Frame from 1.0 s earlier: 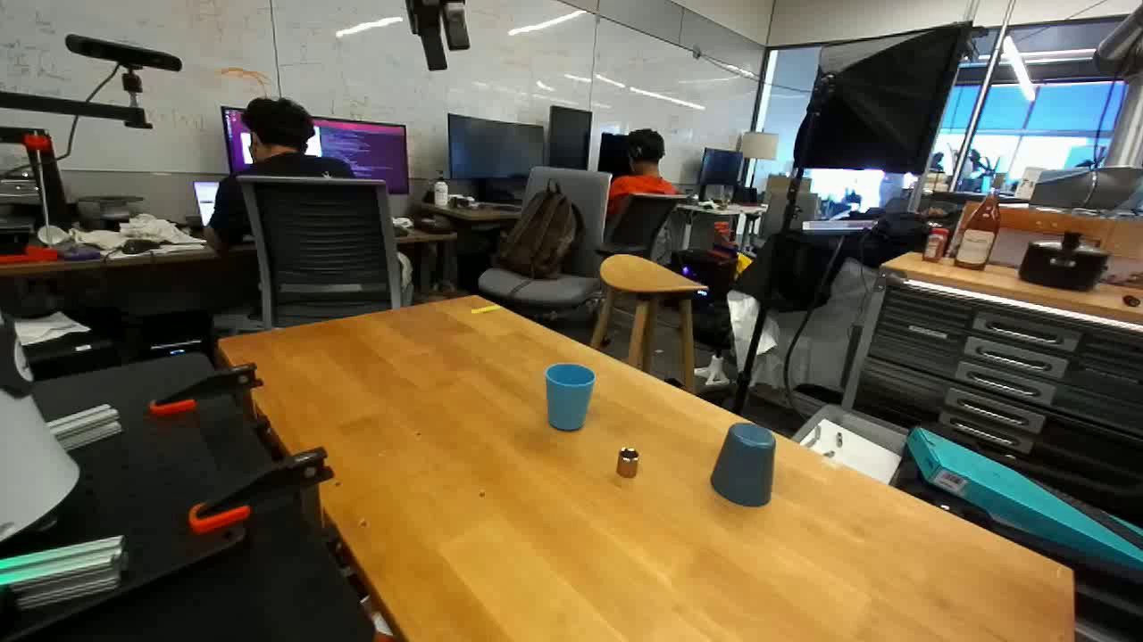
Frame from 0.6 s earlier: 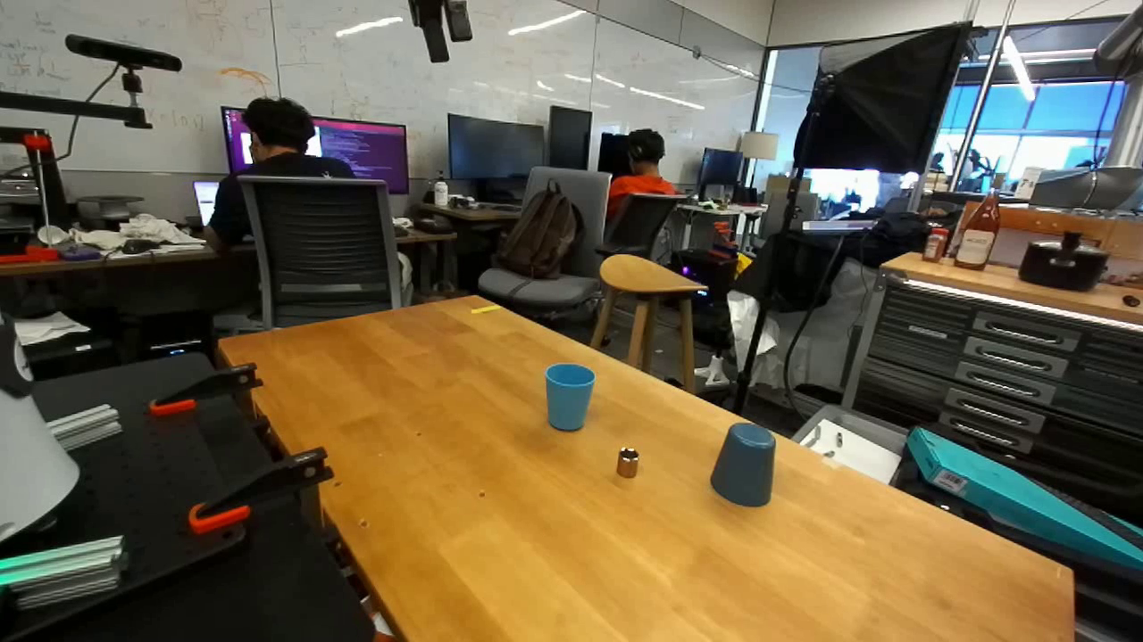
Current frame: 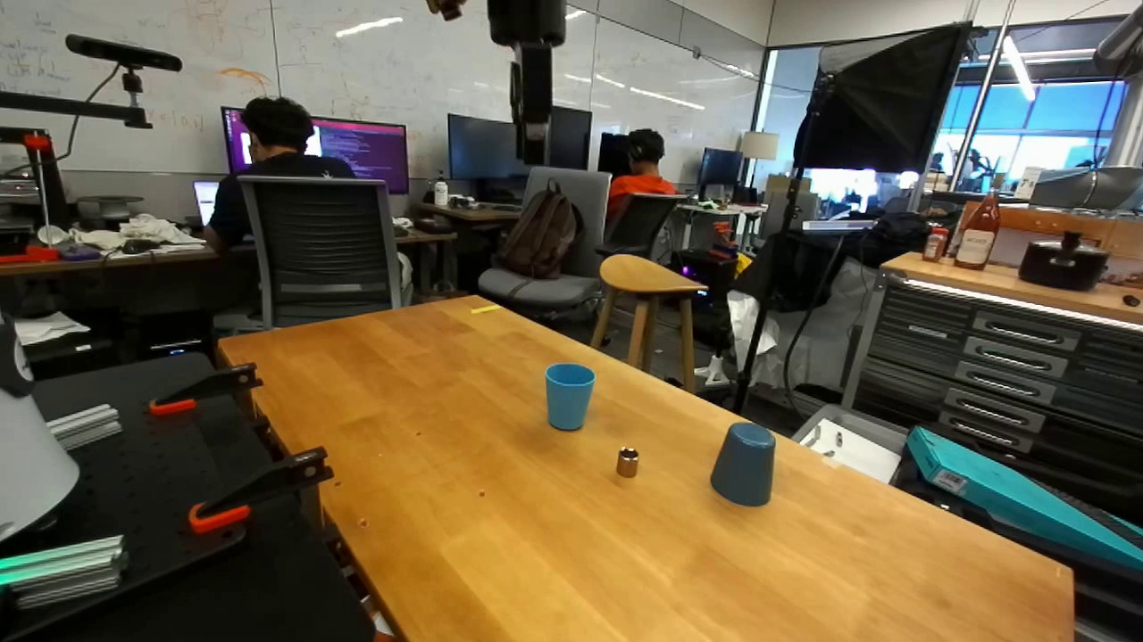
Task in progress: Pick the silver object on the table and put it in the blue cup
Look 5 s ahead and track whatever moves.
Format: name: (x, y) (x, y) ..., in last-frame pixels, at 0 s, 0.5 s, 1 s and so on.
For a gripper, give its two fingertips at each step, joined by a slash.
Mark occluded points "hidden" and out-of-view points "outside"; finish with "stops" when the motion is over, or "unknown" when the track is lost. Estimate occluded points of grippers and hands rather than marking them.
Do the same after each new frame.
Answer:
small silver metal cylinder: (627, 462) (627, 462) (627, 462) (629, 459) (637, 447) (644, 441) (646, 439) (646, 439) (642, 432) (633, 420) (591, 379)
gripper: (537, 164)/(527, 160) (577, 331)/(589, 300) (594, 416)/(616, 388) (601, 488)/(629, 461) (598, 480)/(623, 451) (613, 458)/(636, 429) (624, 439)/(644, 411) (631, 455)/(645, 432) (640, 451)/(646, 441) (623, 433)/(628, 423) (578, 391)/(582, 381)

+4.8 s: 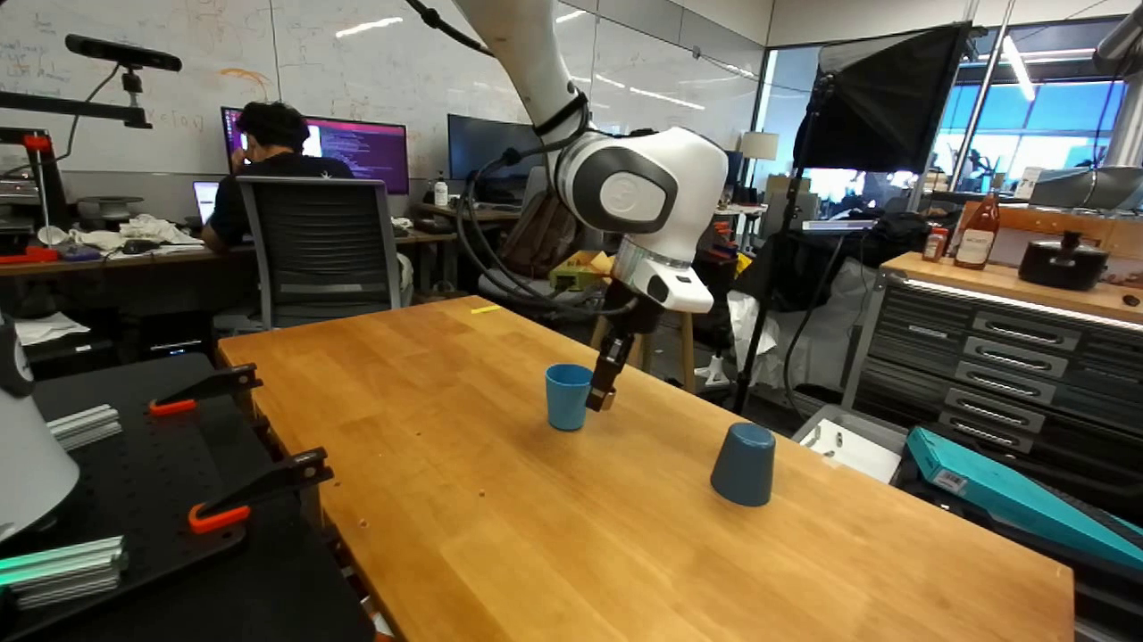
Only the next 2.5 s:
small silver metal cylinder: (604, 398) (573, 355) hidden hidden hidden hidden
gripper: (594, 410)/(599, 401) (560, 362)/(564, 352) (558, 353)/(562, 343) (562, 382)/(566, 372) (556, 383)/(565, 363) (584, 331)/(586, 310)

